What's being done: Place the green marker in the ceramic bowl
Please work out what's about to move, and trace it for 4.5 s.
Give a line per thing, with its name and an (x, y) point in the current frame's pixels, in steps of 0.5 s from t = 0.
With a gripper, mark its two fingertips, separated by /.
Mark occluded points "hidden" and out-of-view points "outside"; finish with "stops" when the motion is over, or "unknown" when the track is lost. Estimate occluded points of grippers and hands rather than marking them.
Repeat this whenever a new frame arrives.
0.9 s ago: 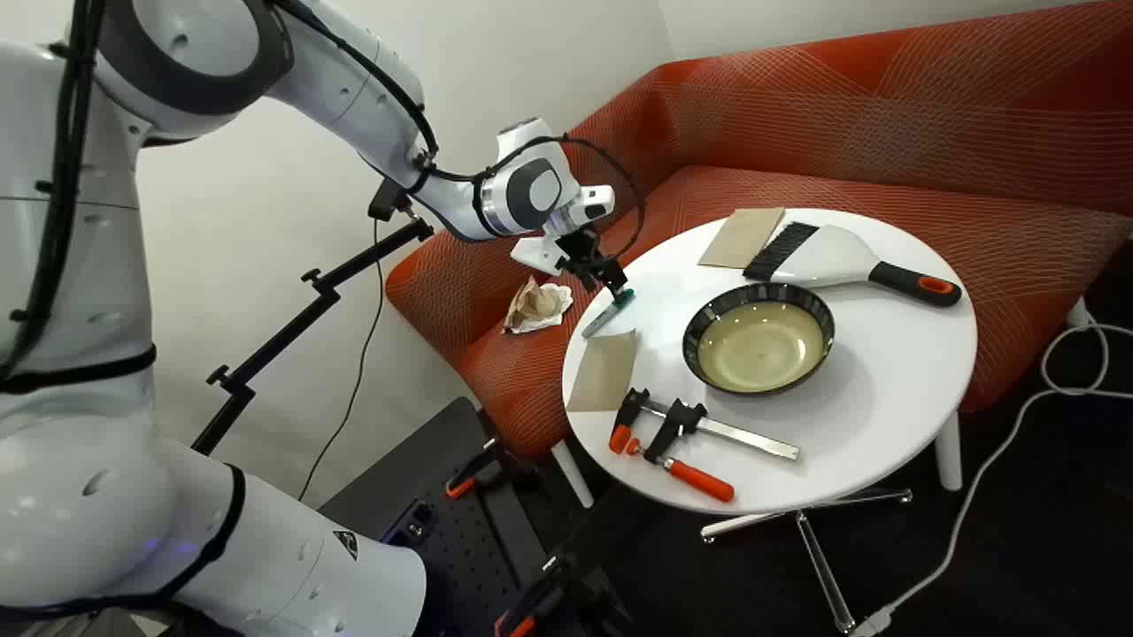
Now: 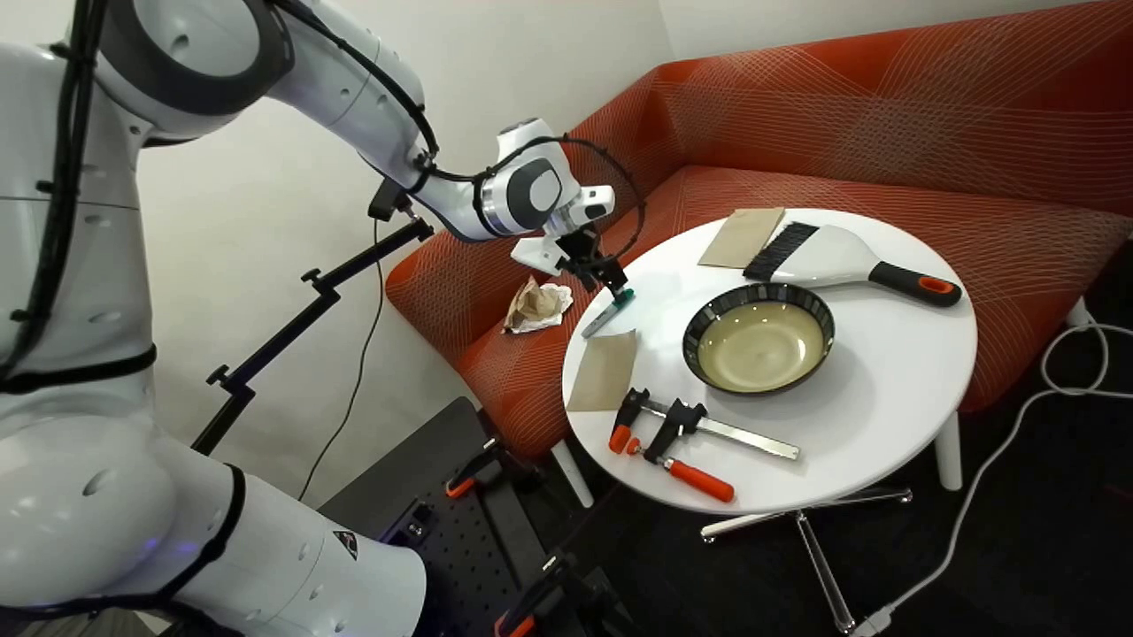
green marker: (609, 313) (609, 313) (608, 313) (619, 301) (654, 264) (684, 247) (707, 253) (730, 263) (754, 283) (770, 296)
gripper: (623, 300)/(594, 290) (626, 303)/(597, 293) (629, 313)/(606, 304) (621, 306)/(613, 303) (652, 267)/(646, 263) (715, 236)/(712, 231) (727, 246)/(726, 240) (754, 259)/(753, 251) (789, 276)/(787, 266) (784, 298)/(781, 281)

